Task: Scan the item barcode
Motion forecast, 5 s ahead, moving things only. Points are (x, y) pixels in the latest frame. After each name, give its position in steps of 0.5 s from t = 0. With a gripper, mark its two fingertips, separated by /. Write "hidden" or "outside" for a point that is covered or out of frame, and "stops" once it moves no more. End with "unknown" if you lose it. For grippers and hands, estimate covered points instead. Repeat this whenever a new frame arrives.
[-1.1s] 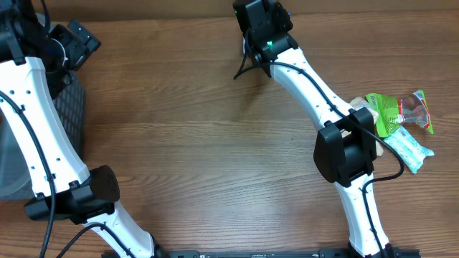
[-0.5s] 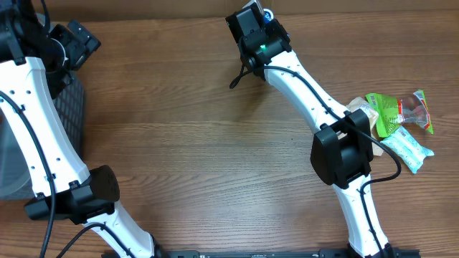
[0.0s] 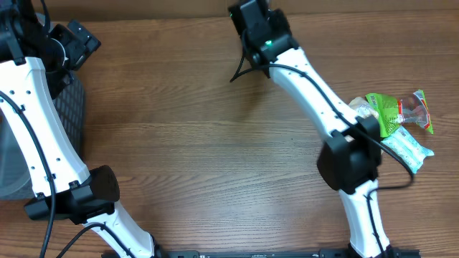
blue snack packet: hidden (359, 16) (393, 85) (375, 112) (369, 115) stops
crumpled beige pouch: (359, 128) (359, 128) (359, 128) (347, 133) stops
robot's left gripper: (67, 82)/(95, 48) (68, 82)/(95, 48) (67, 82)/(95, 48) (67, 82)/(95, 48) (67, 82)/(95, 48) (68, 82)/(95, 48) (68, 82)/(95, 48) (69, 81)/(96, 47) (69, 81)/(96, 47) (69, 81)/(96, 47) (81, 67)/(120, 45)
robot's right gripper: (276, 20)/(277, 20) (409, 33)/(411, 34) (421, 93)/(423, 94) (402, 64)/(440, 91) (399, 114)/(442, 137) (430, 85)/outside (363, 133)/(404, 138) (350, 142)/(388, 144) stops

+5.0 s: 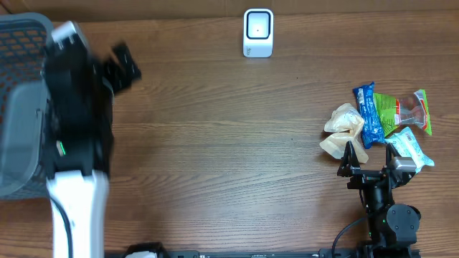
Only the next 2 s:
robot's left gripper: (81, 67)/(120, 45) (118, 138)/(160, 140) (125, 150)/(165, 152) stops

